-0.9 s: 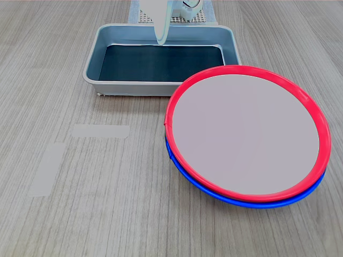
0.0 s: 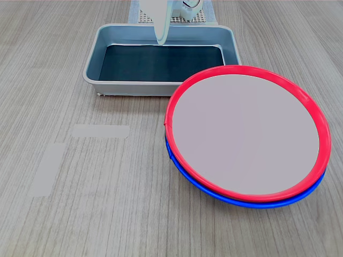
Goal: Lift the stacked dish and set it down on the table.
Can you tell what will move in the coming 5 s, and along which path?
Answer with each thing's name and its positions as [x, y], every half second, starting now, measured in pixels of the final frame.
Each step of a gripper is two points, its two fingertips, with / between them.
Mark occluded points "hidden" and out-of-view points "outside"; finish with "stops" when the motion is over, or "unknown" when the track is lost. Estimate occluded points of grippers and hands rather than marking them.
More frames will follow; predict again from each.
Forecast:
red-rimmed white dish: [248, 133] [248, 133] [248, 133] [248, 134] [250, 136] [253, 135] [244, 100] [105, 114] [73, 126] [76, 134] [78, 143]
white robot gripper: [160, 41]/[161, 44] [167, 41]/[168, 45] [190, 32]/[191, 32] [211, 48]/[205, 45] [227, 82]/[210, 79] [227, 90]/[212, 89] [212, 57]/[204, 58] [110, 69]/[115, 68] [87, 80]/[94, 77] [90, 87]/[96, 83] [92, 94]/[97, 89]

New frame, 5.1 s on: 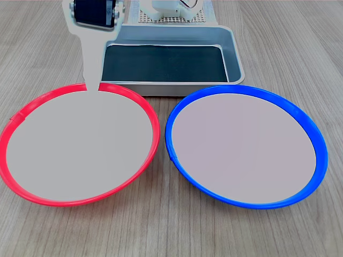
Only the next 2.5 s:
white robot gripper: [93, 95]/[97, 90] [133, 16]/[136, 21] [166, 36]/[167, 42] [166, 41]/[168, 45] stops

